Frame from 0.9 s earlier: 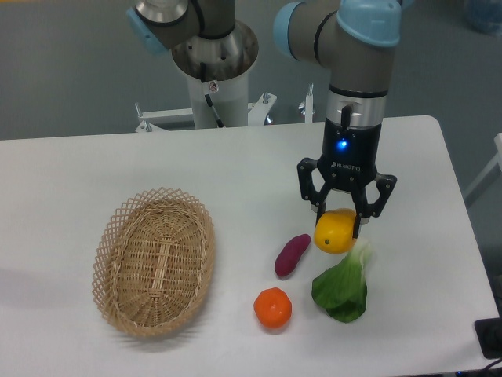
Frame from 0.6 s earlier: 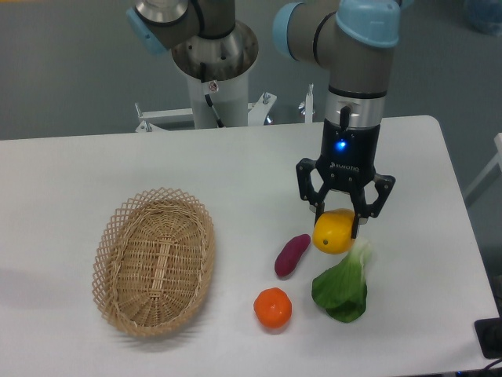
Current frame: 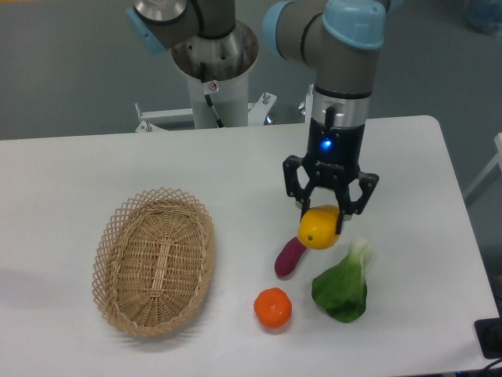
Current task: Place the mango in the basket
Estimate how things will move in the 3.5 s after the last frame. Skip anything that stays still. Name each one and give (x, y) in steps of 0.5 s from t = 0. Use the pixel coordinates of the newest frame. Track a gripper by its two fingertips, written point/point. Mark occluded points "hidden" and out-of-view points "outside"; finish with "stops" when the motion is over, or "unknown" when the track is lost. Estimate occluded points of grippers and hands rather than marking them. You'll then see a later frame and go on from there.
yellow mango: (320, 226) (270, 231) (191, 254) (169, 256) (160, 259) stops
gripper: (340, 231)/(307, 222) (288, 234)/(257, 226) (209, 254)/(181, 246) (174, 265)/(150, 255) (169, 268)/(147, 257) (174, 271)/(139, 254) (195, 269)/(158, 253) (268, 249)/(226, 231)

